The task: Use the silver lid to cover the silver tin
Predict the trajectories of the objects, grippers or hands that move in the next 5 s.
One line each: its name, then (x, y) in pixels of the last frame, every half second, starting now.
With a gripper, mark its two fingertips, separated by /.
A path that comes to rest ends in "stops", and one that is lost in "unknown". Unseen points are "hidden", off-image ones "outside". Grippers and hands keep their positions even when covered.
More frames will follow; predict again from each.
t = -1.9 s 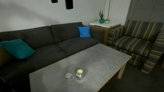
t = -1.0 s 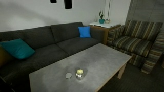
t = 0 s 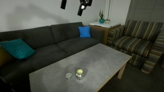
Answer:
gripper: (80, 15)/(64, 9) (83, 18)/(68, 12) (74, 23)/(63, 18) (69, 38)/(62, 33) (71, 50)/(64, 44) (71, 50)/(65, 44) (68, 60)/(63, 55) (69, 70)/(64, 65) (70, 70)/(65, 66) (69, 71)/(64, 68) (69, 75)/(64, 71)

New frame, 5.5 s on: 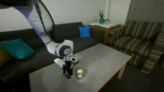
silver lid: (69, 76) (69, 76) (69, 76) (69, 76) (69, 76) (68, 75) (68, 74) (69, 73) (69, 73) (70, 72) (71, 71)
gripper: (69, 78)/(65, 74) (70, 78)/(65, 74) (70, 78)/(65, 74) (70, 79)/(65, 74) (69, 79)/(65, 74) (68, 78)/(65, 74) (67, 77)/(65, 74) (66, 74)/(66, 74) (67, 77)/(66, 74) (71, 79)/(67, 73) (73, 76)/(69, 71)

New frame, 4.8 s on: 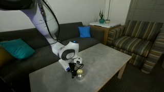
gripper: (73, 77)/(69, 72) (73, 74)/(68, 69) (75, 73)/(70, 68) (74, 72)/(69, 67) (74, 71)/(69, 67) (74, 70)/(70, 65) (74, 71)/(70, 66) (72, 72)/(69, 66) stops

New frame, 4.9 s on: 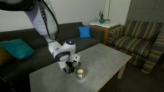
silver lid: (71, 72) (71, 74) (70, 75) (69, 76) (69, 76) (69, 76) (69, 75) (69, 76) (68, 77) stops
gripper: (72, 72)/(68, 66) (71, 74)/(68, 68) (70, 76)/(67, 70) (70, 74)/(67, 68) (71, 72)/(68, 67) (74, 74)/(69, 69) (71, 75)/(67, 70) (71, 75)/(67, 70) (69, 76)/(65, 71) (70, 77)/(66, 71) (70, 75)/(66, 70)

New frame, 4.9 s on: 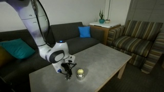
silver lid: (68, 77) (68, 77) (68, 77) (68, 77) (68, 78) (67, 77) (65, 76) (65, 76) stops
gripper: (70, 76)/(66, 71) (69, 76)/(65, 71) (72, 78)/(68, 72) (74, 77)/(70, 71) (72, 79)/(68, 73) (72, 78)/(68, 73) (70, 75)/(69, 73) (70, 74)/(68, 72) (69, 75)/(65, 70) stops

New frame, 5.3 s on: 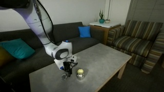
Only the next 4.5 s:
silver lid: (64, 77) (64, 77) (64, 77) (64, 77) (64, 77) (64, 78) (64, 79) (63, 81) stops
gripper: (70, 76)/(66, 71) (69, 76)/(66, 71) (69, 76)/(66, 71) (69, 76)/(66, 71) (69, 78)/(67, 71) (69, 79)/(66, 73) (67, 84)/(64, 77) (66, 84)/(63, 78) stops

